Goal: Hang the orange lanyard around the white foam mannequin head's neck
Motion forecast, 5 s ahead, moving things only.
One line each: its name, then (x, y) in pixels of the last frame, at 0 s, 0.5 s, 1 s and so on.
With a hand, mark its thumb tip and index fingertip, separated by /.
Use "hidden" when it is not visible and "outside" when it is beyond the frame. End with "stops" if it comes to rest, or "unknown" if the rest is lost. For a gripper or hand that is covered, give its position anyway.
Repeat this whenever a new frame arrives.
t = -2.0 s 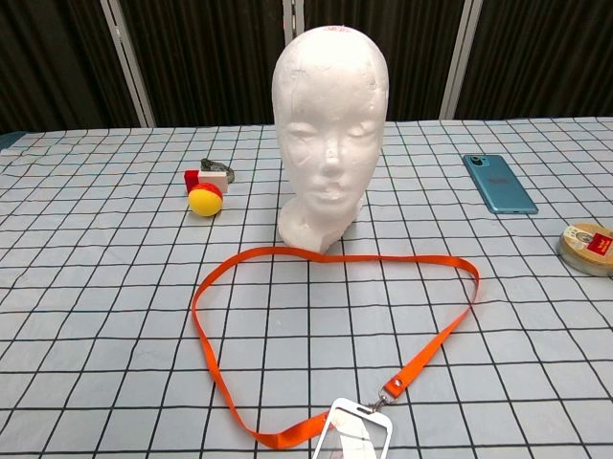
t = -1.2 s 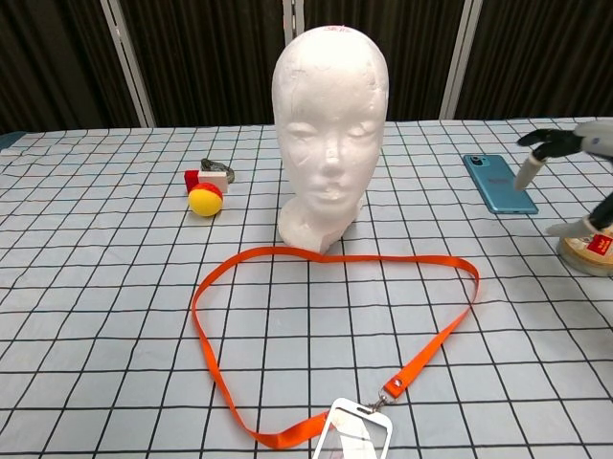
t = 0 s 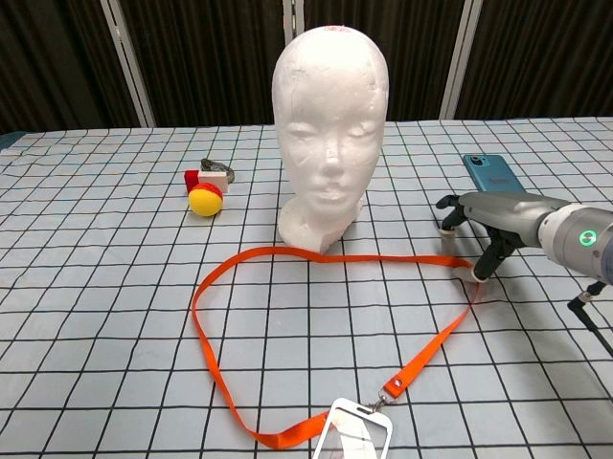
yellow and red ball: (205, 200) (205, 200) (205, 200) (205, 200) (213, 199) (228, 198) (226, 195) (223, 196) (208, 196) (202, 197) (203, 198)
left robot hand: outside outside (116, 229)/(140, 187) (176, 239)/(195, 209) (218, 247)/(233, 221) (252, 245)/(268, 220) (252, 239)/(267, 213) (252, 254)/(268, 229) (244, 265)/(257, 247) (240, 260)/(249, 250) (240, 255)/(246, 250)
right robot hand: (453, 272)/(448, 256) (452, 269)/(452, 262) (451, 262)/(450, 256) (445, 258)/(444, 252) (447, 260)/(446, 254) (448, 260)/(447, 254) (451, 257)/(449, 251) (453, 257)/(452, 251) stops

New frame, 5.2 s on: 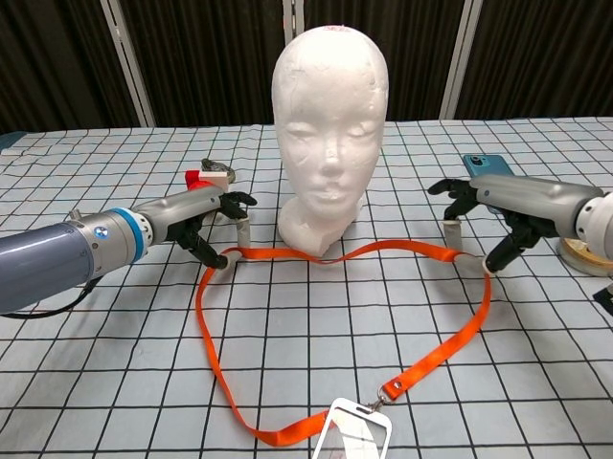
orange lanyard with badge holder: (336, 350) (336, 347) (332, 316) (327, 250) (330, 182) (334, 153) (336, 142) (345, 172) (356, 220) stops
left robot hand: (239, 253)/(245, 250) (217, 242)/(224, 237) (186, 186)/(192, 181) (171, 106)/(176, 99) (188, 55)/(191, 47) (192, 29)/(195, 21) (202, 27)/(205, 20) (215, 52)/(213, 23) (189, 80)/(178, 10) (71, 44)/(61, 0) outside
right robot hand: (456, 258)/(454, 252) (468, 262)/(466, 256) (477, 207)/(473, 201) (464, 105)/(460, 96) (449, 41)/(450, 31) (448, 4)/(442, 0) (435, 3)/(432, 0) (434, 25)/(433, 0) (484, 30)/(476, 0) (586, 67)/(560, 35) (589, 182)/(522, 149)

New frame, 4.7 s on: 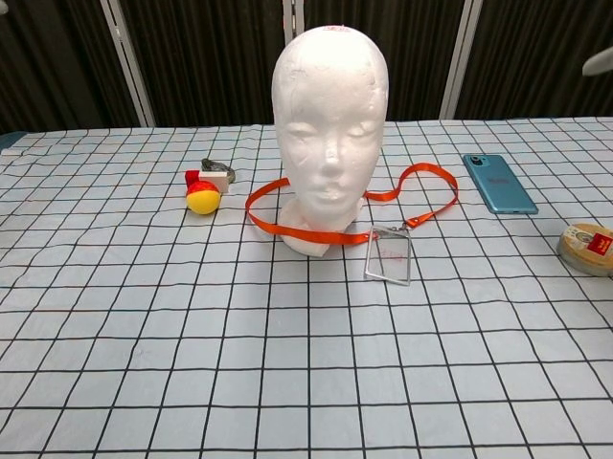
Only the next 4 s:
orange lanyard with badge holder: (356, 220) (356, 220) (356, 220) (355, 222) (351, 229) (351, 242) (353, 265) (358, 295) (362, 312)
right robot hand: (611, 134)/(584, 71) (573, 213)/(481, 201) (481, 246)/(407, 235) (442, 271)/(377, 262) (434, 288)/(369, 281) (444, 319)/(369, 315) (466, 369)/(378, 367) (505, 429)/(398, 423) (532, 446)/(407, 433)

